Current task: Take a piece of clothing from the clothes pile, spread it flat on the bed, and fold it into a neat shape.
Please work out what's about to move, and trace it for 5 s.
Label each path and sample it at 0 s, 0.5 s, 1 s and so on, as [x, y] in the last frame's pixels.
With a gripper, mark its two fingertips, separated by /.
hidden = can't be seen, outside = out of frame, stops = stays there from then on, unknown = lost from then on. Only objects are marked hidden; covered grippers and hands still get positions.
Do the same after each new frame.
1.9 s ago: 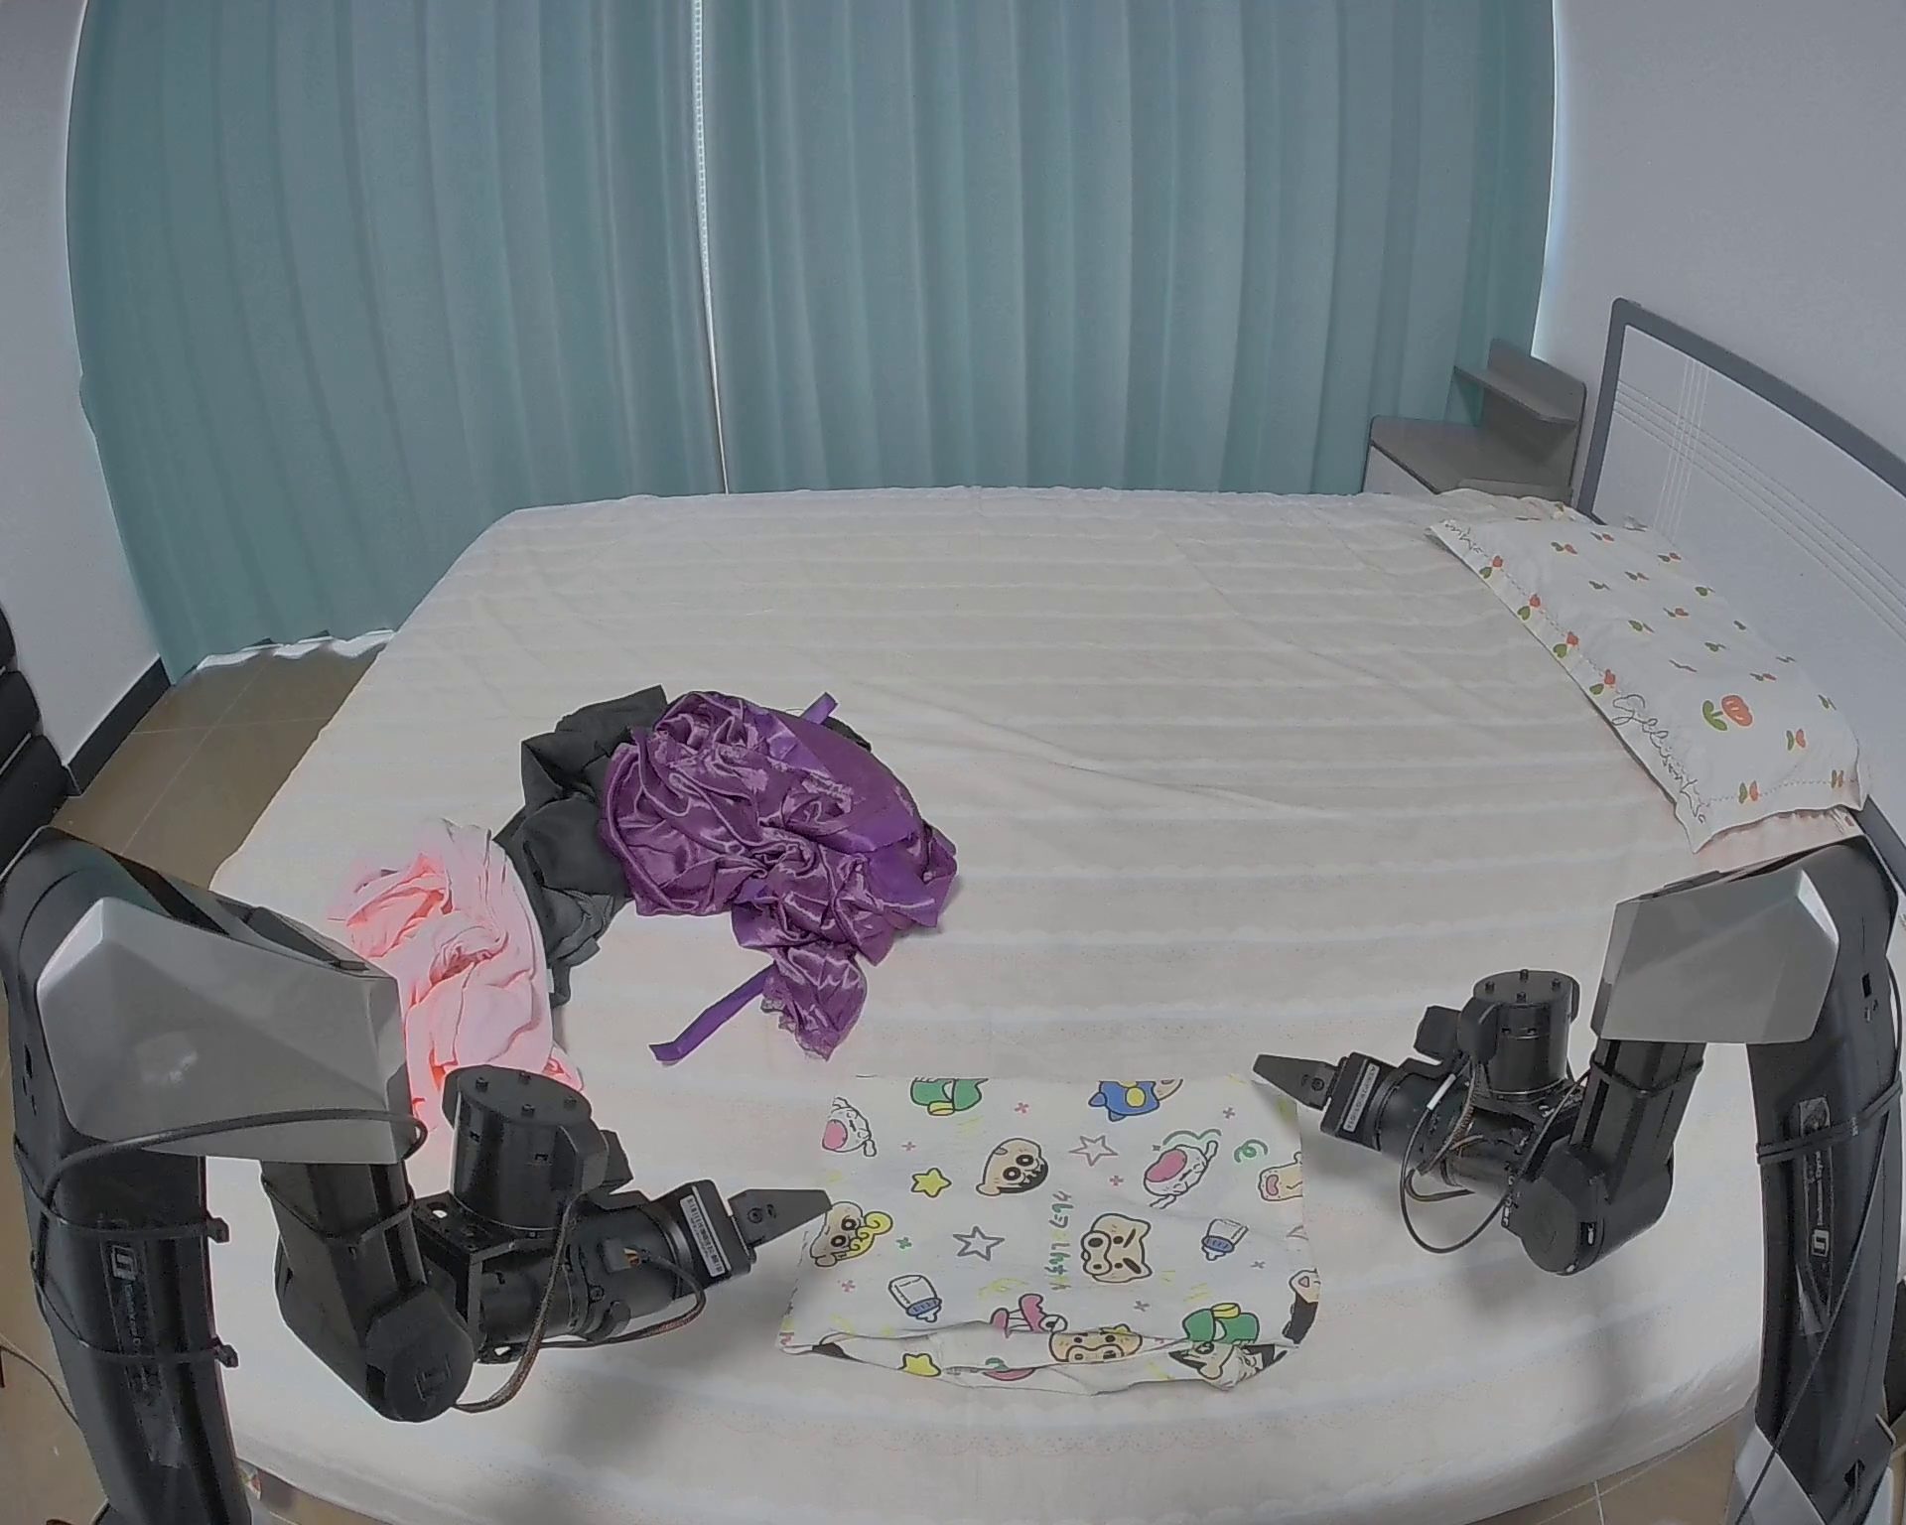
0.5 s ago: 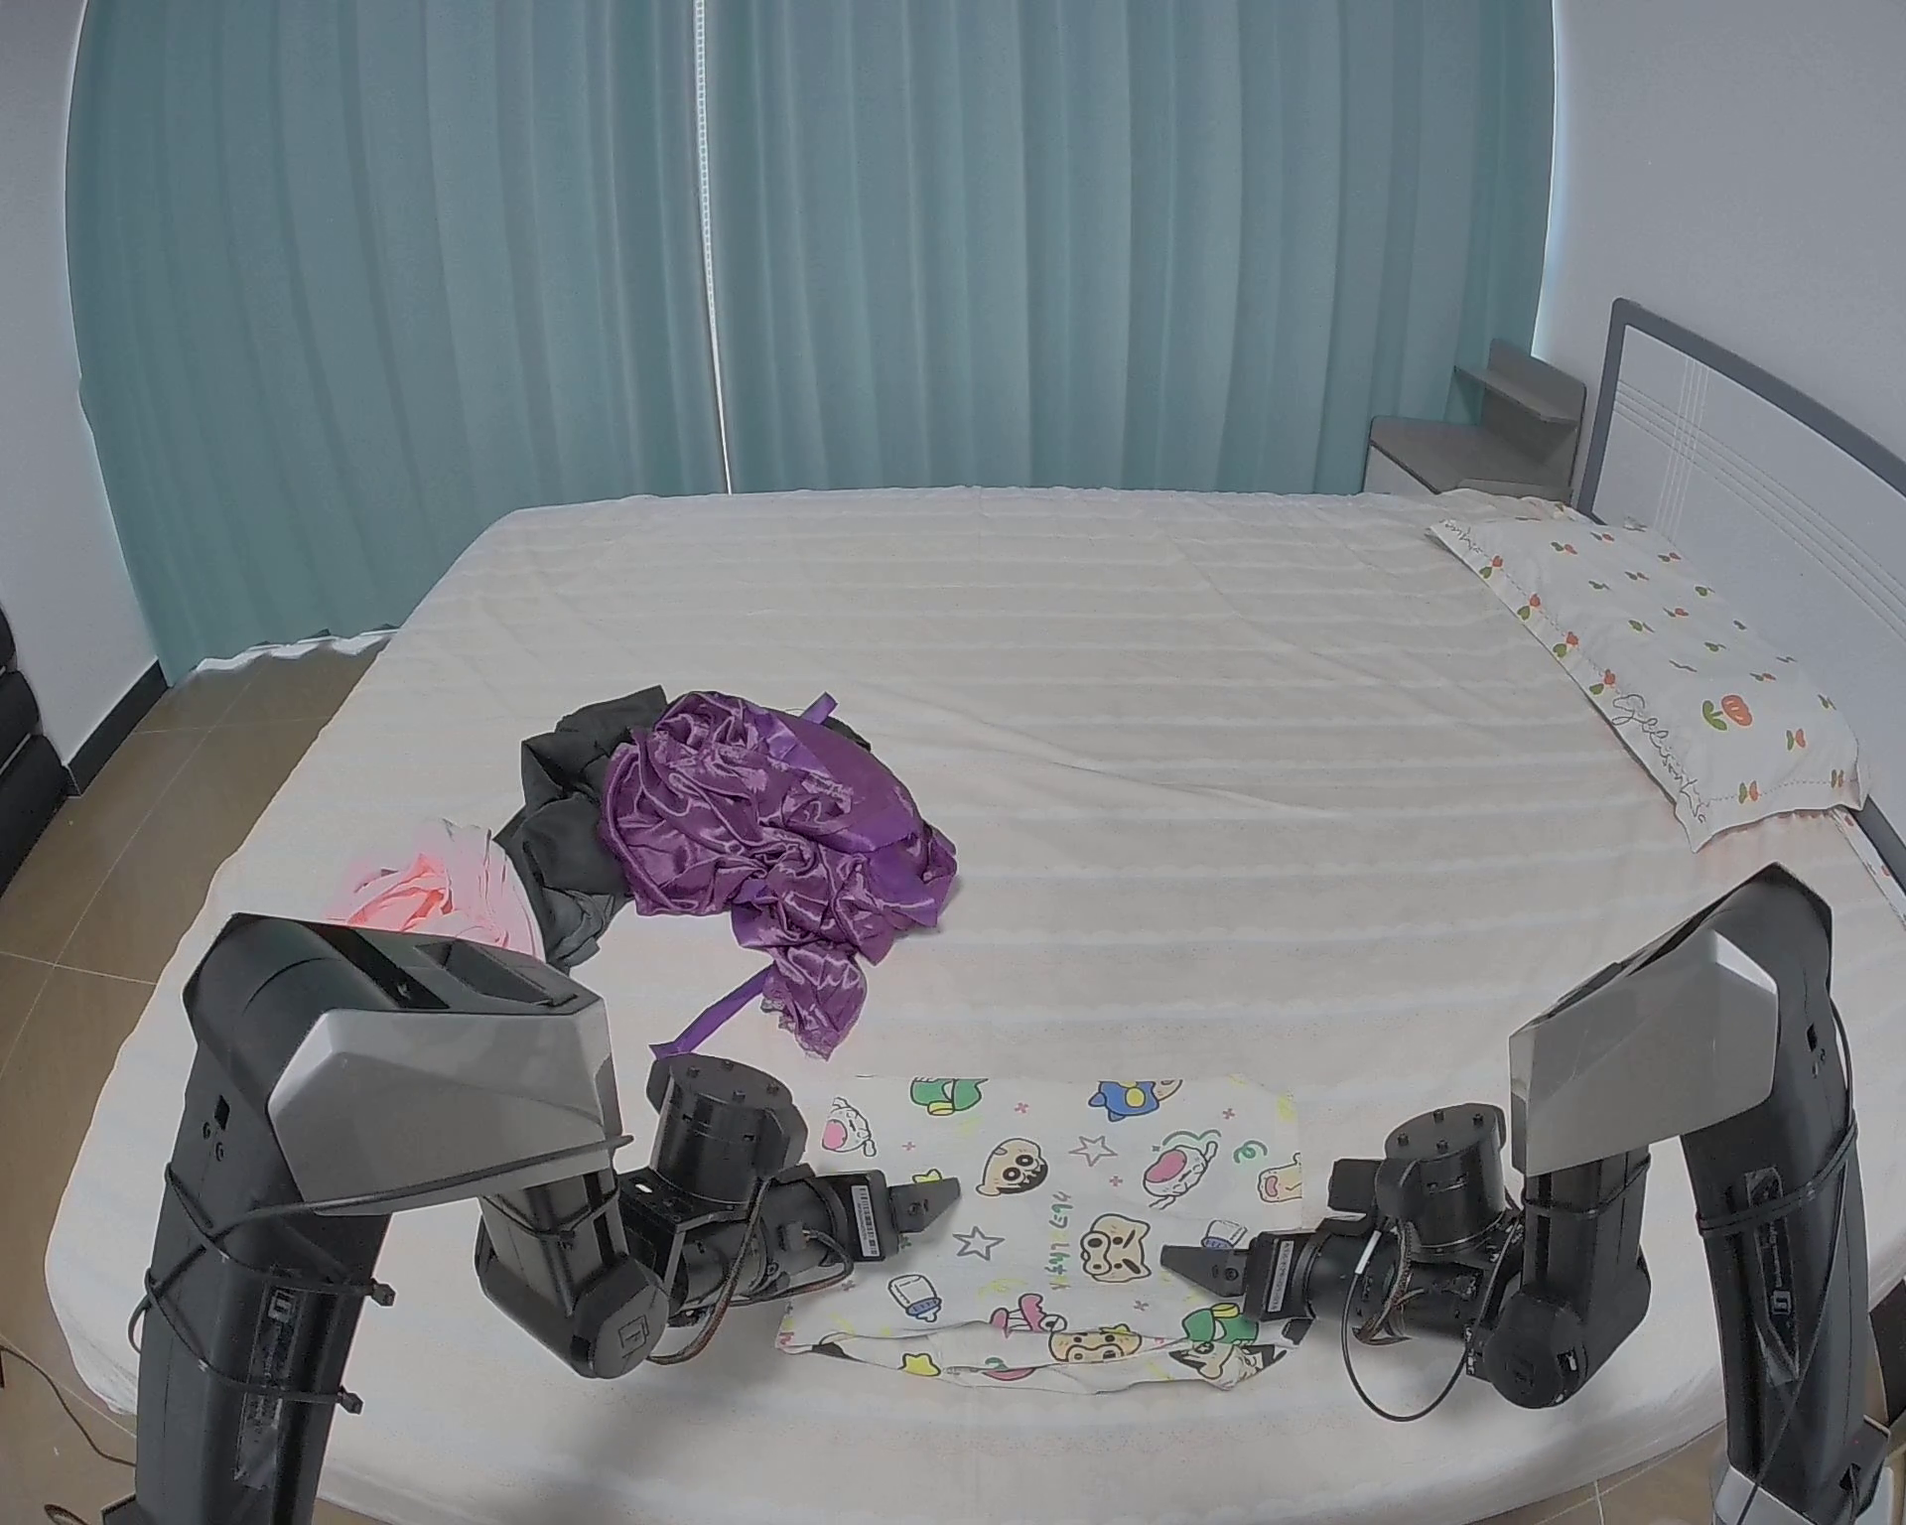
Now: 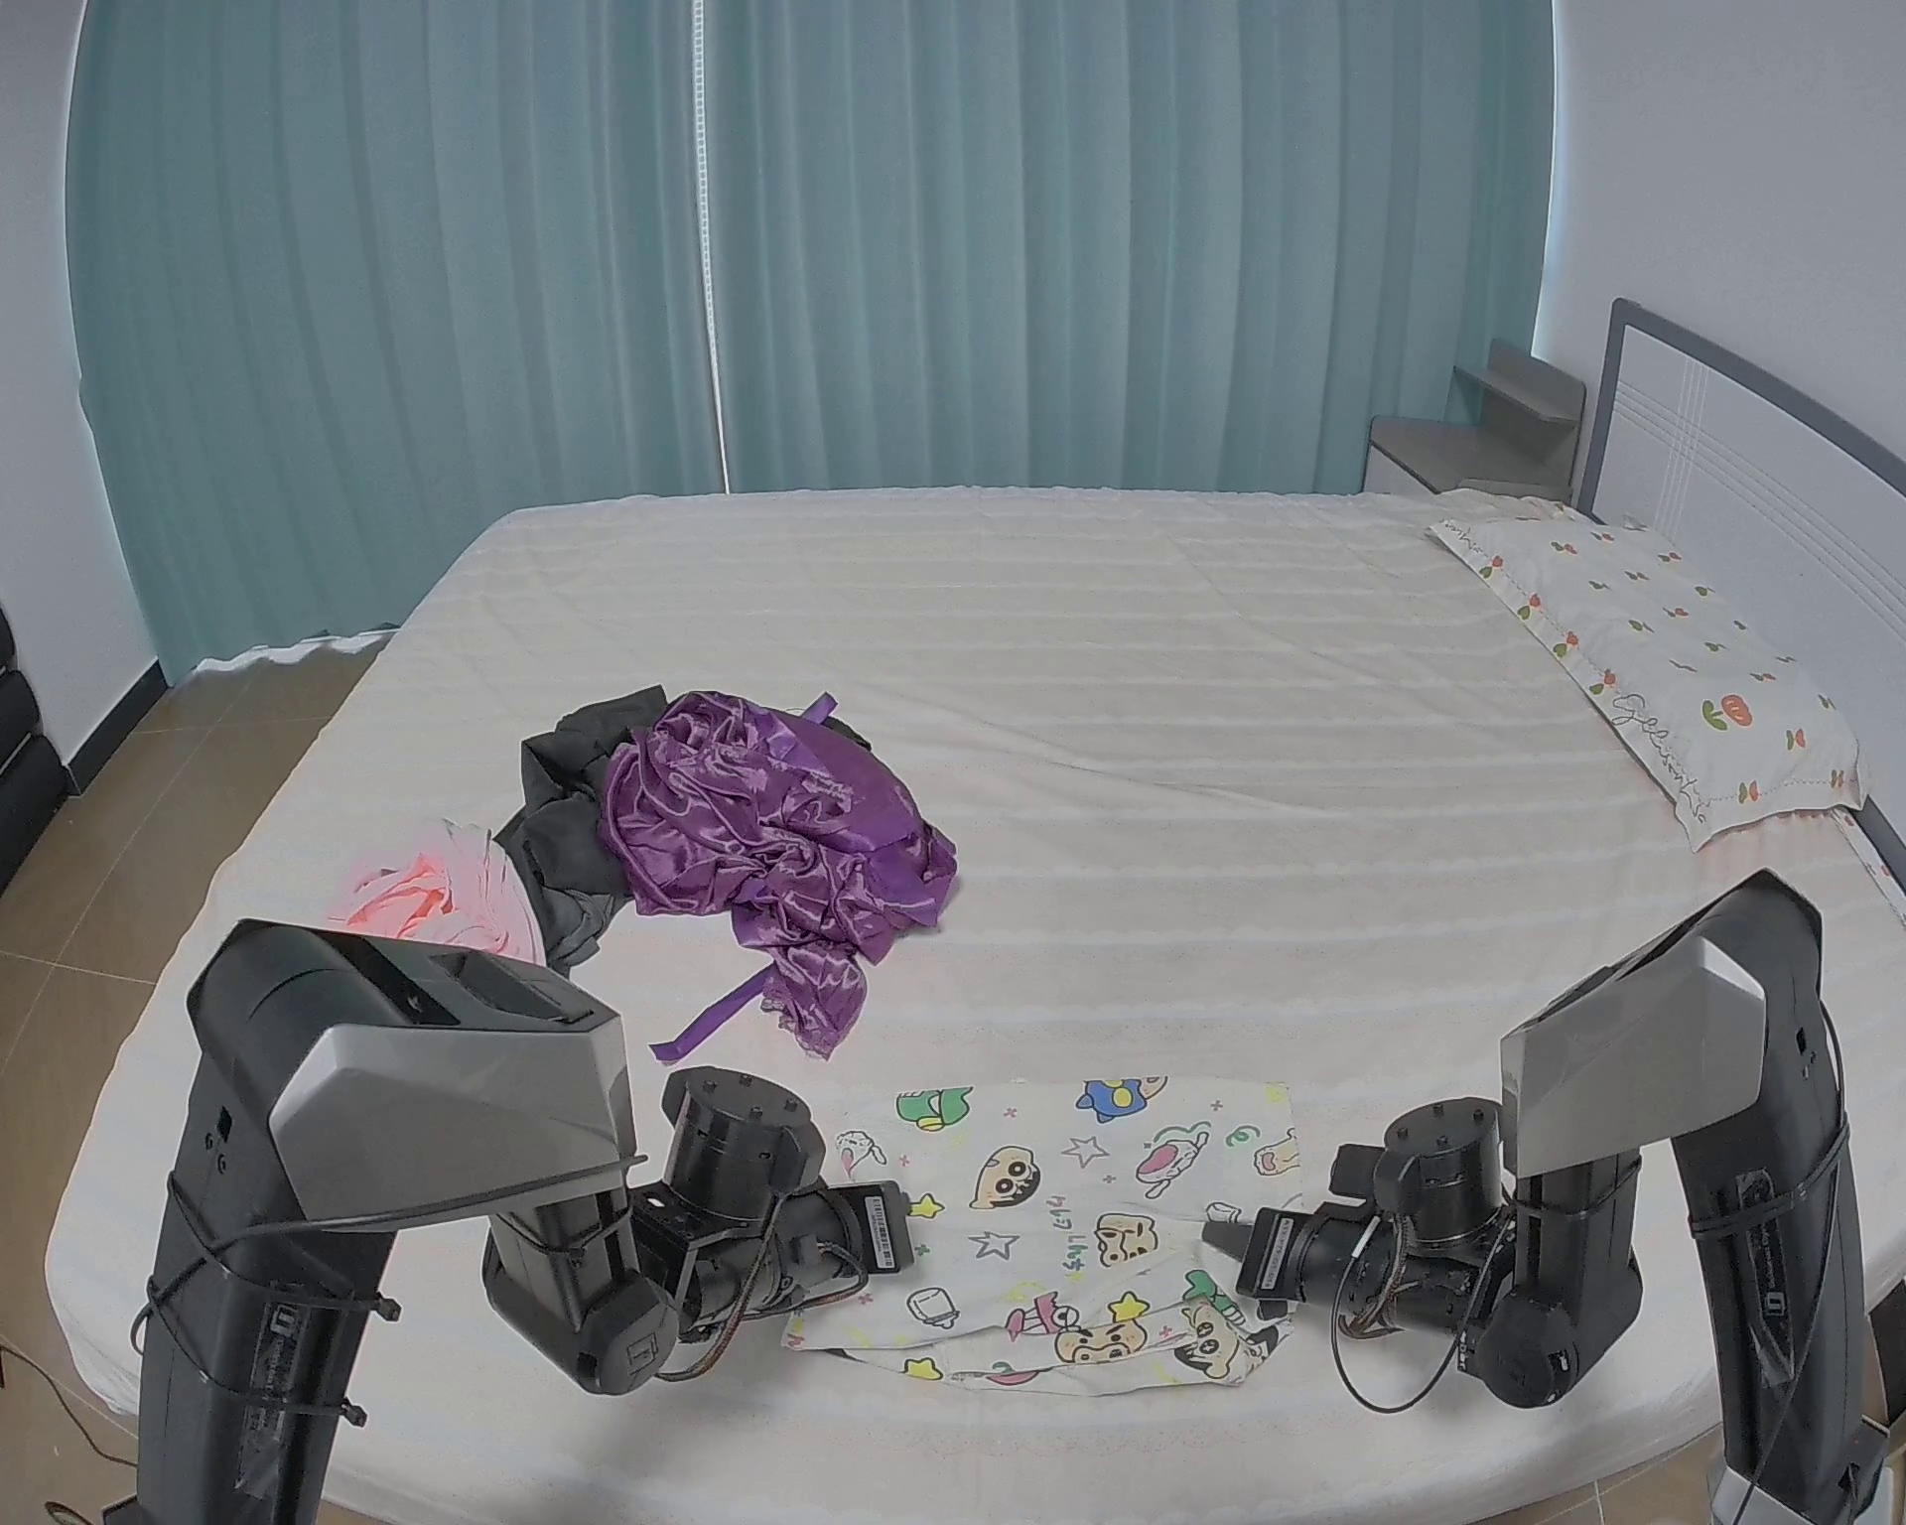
white cartoon-print garment: [1057, 1230] [1057, 1227] [1055, 1214] [1049, 1218] [1040, 1222] [1035, 1228] [1033, 1236] [1019, 1236] stops
robot's left gripper: [888, 1198]/[897, 1197] [894, 1191]/[902, 1190] [891, 1175]/[899, 1174] [892, 1173]/[900, 1173] [871, 1134]/[880, 1133] [863, 1152]/[871, 1152] [849, 1158]/[858, 1156] [835, 1169]/[844, 1168] [775, 1167]/[899, 1149] [757, 1239]/[874, 1264] [749, 1256]/[859, 1281]
robot's right gripper: [1213, 1225]/[1220, 1226] [1214, 1223]/[1221, 1224] [1217, 1210]/[1224, 1211] [1218, 1205]/[1225, 1206] [1217, 1207]/[1223, 1208] [1228, 1197]/[1234, 1198] [1231, 1195]/[1237, 1196] [1231, 1205]/[1249, 1207] [1188, 1224]/[1289, 1236] [1185, 1286]/[1276, 1282] [1240, 1300]/[1244, 1300]

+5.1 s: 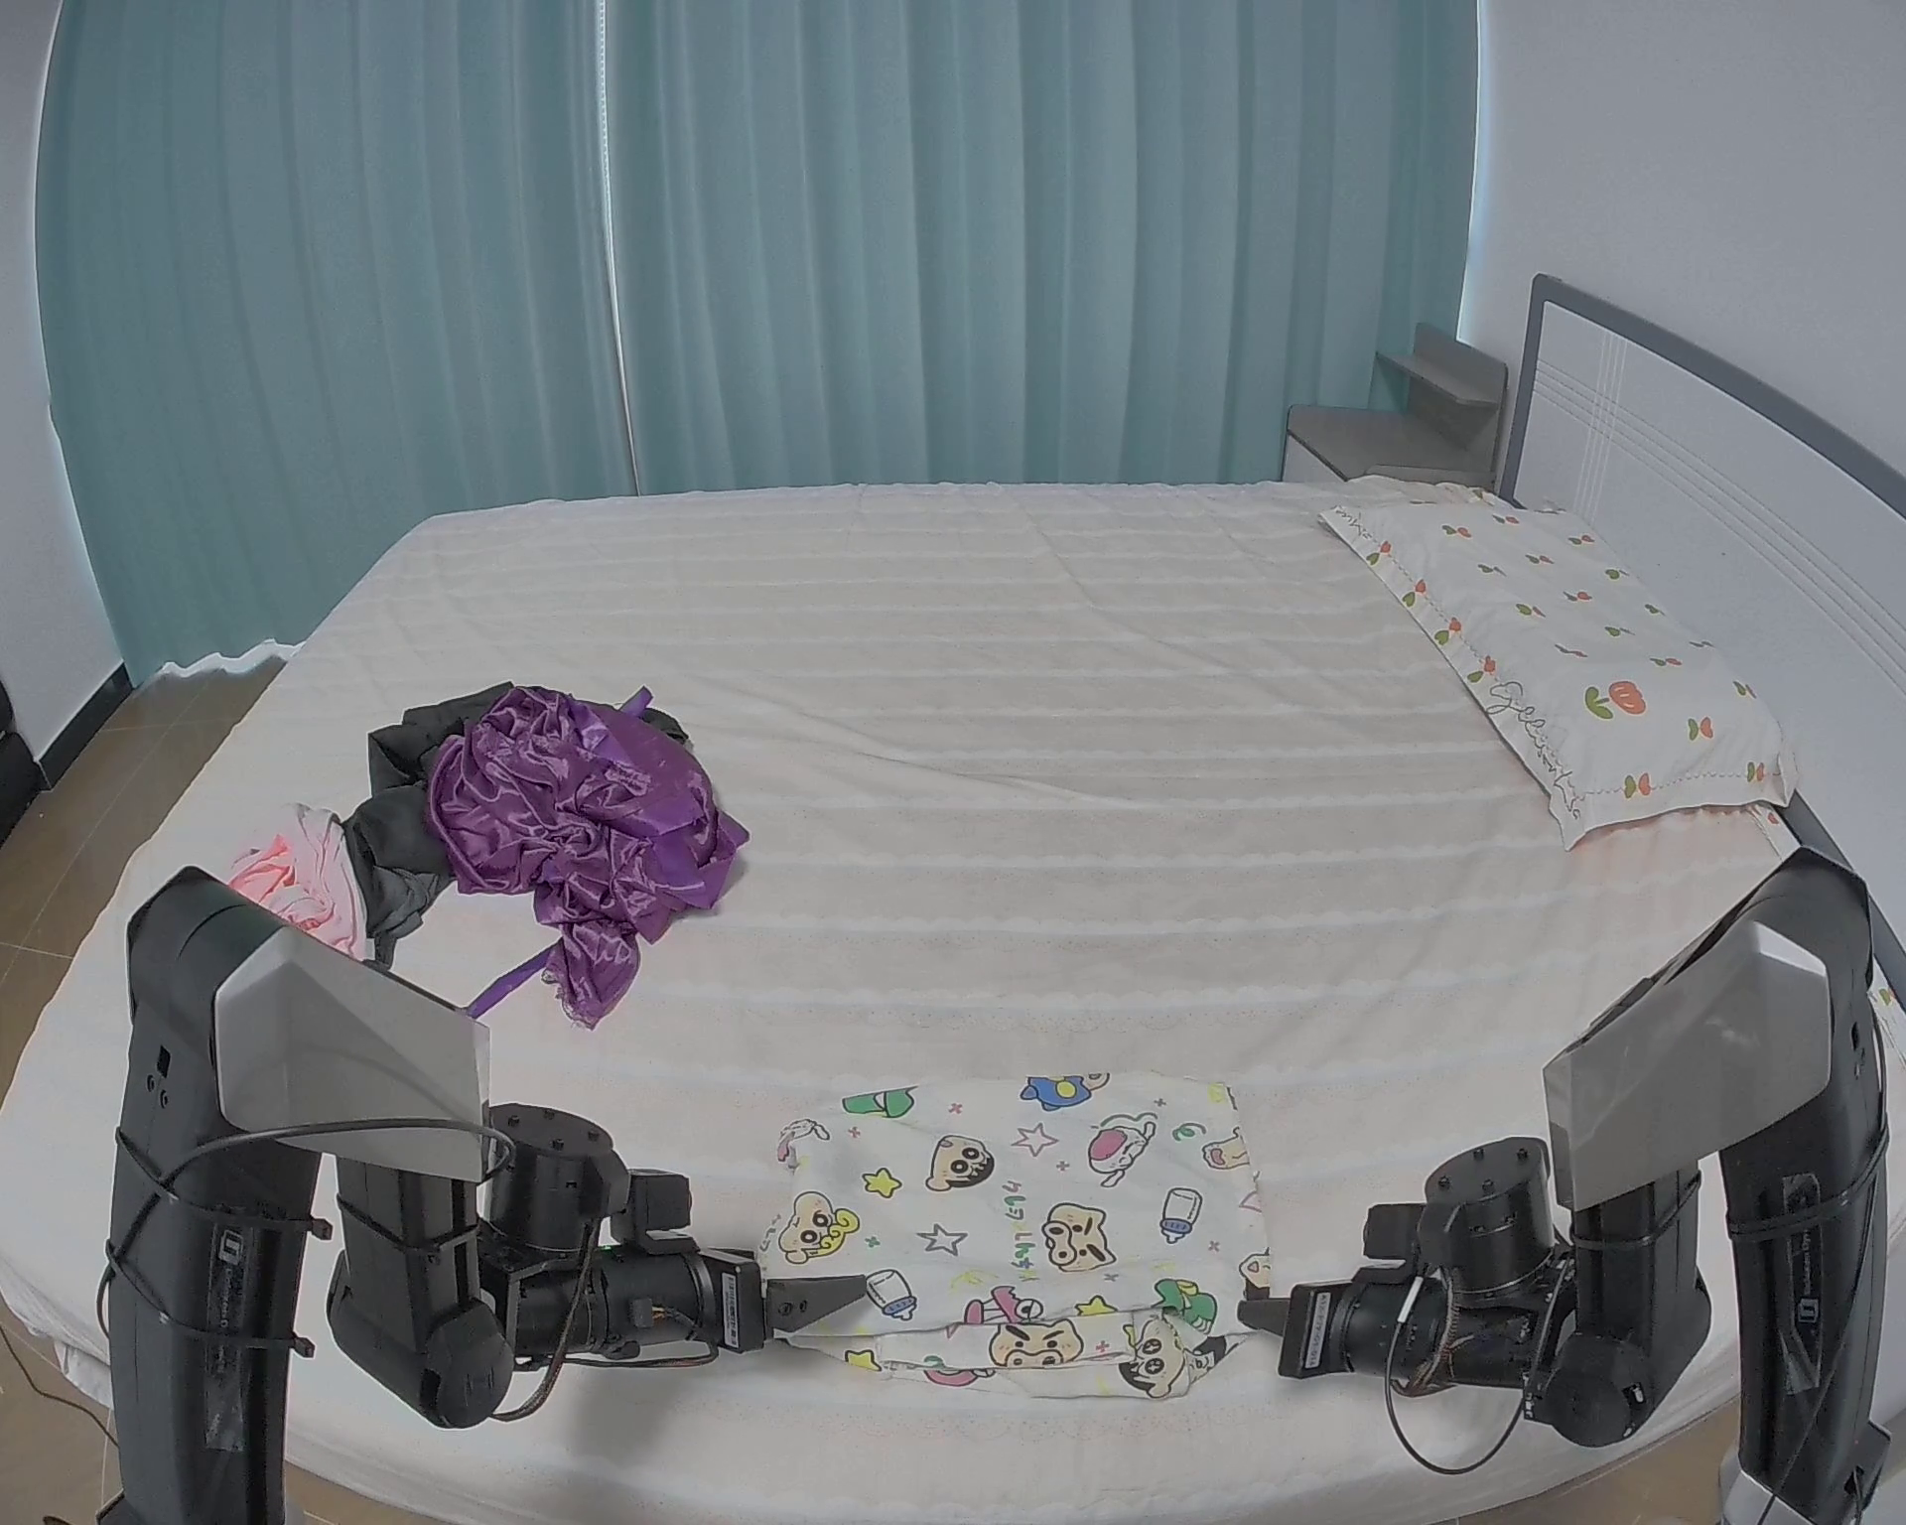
robot's left gripper: [749, 1258]/[856, 1282] [751, 1256]/[857, 1273] [760, 1234]/[860, 1240] [760, 1232]/[860, 1237] [762, 1230]/[862, 1236] [762, 1231]/[861, 1237] [761, 1227]/[861, 1234] [706, 1100]/[814, 1103] [493, 975]/[616, 977] [286, 1074]/[415, 1111] [75, 1193]/[195, 1246]
robot's right gripper: [1251, 1312]/[1256, 1312] [1284, 1342]/[1289, 1341] [1240, 1261]/[1341, 1244] [1205, 1106]/[1296, 1124] [1197, 1104]/[1247, 1114] [1252, 1067]/[1257, 1068] [1235, 1047]/[1293, 1064] [1306, 958]/[1402, 994] [1490, 913]/[1578, 946] [1678, 1085]/[1749, 1074] [1733, 1316]/[1841, 1234]

